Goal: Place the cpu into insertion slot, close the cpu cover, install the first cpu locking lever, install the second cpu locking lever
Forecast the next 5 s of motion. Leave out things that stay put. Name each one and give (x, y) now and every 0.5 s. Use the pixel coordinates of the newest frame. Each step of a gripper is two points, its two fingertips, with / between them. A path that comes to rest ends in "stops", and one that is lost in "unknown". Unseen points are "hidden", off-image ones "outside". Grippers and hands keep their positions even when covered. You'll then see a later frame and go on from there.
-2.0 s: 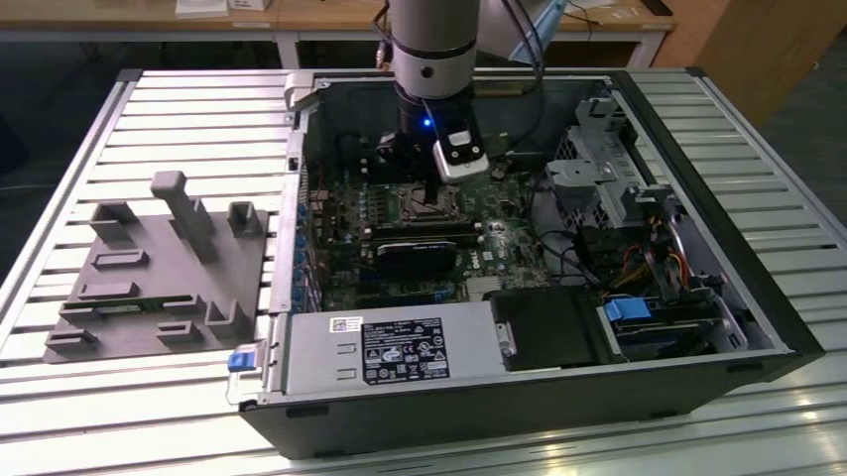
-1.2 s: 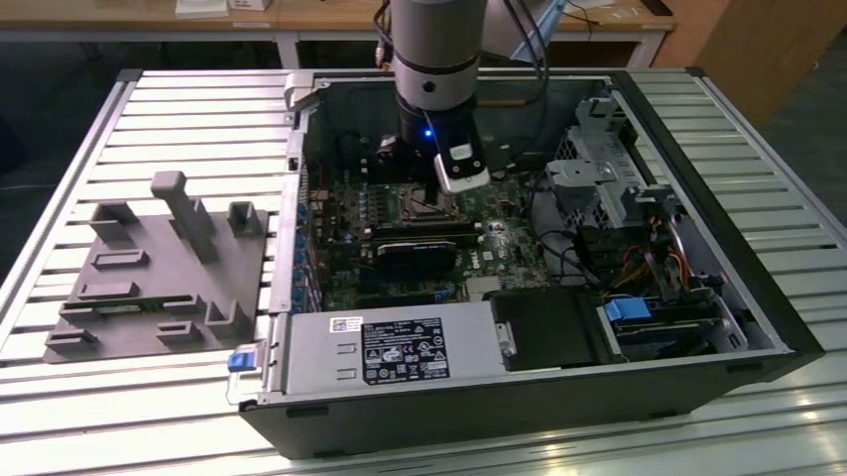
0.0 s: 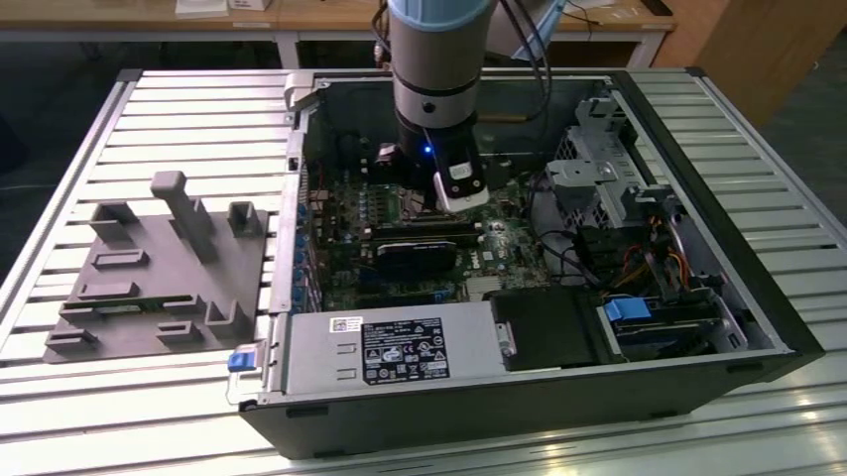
gripper: (433, 205)/(432, 205) (429, 205)/(429, 205) (426, 207)/(426, 207) (424, 209)/(423, 209) (420, 212)/(420, 211) (418, 214)/(417, 214) (416, 216)/(415, 216) (414, 218)/(413, 218) (407, 220)/(407, 220) stops

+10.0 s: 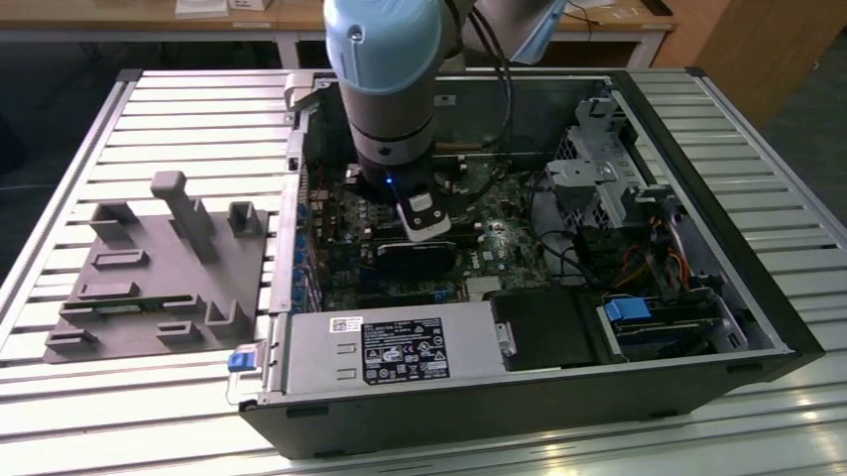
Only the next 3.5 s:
gripper: (405, 213)/(405, 213) (416, 212)/(416, 212) (425, 212)/(424, 212) (426, 214)/(426, 213) (428, 212)/(428, 211) (429, 208)/(428, 208) (430, 204)/(430, 203) (430, 200)/(430, 200)

